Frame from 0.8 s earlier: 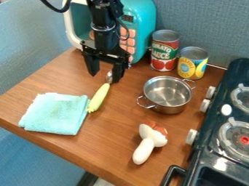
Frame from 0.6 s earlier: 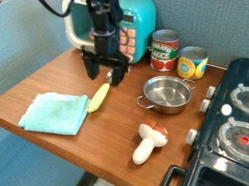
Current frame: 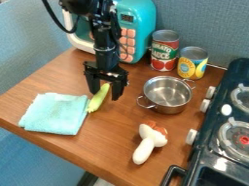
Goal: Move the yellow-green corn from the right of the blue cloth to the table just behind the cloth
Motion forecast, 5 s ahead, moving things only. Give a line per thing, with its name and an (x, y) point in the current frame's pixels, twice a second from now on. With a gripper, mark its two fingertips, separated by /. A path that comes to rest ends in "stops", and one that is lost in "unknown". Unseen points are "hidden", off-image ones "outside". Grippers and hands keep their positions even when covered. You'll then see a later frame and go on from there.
spoon with yellow-green corn handle: (100, 93) (100, 92) (101, 94) (102, 95) (100, 92) (75, 78) (59, 77) (43, 75) (43, 77) (46, 80) (49, 81)
black robot gripper: (94, 94)/(115, 100) (92, 95)/(112, 102) (94, 98)/(109, 103) (96, 99)/(108, 104) (94, 95)/(107, 99) (69, 82)/(82, 84) (52, 81)/(65, 83) (36, 79)/(49, 81) (37, 78)/(53, 80) (43, 76)/(63, 78) (47, 75)/(69, 77)

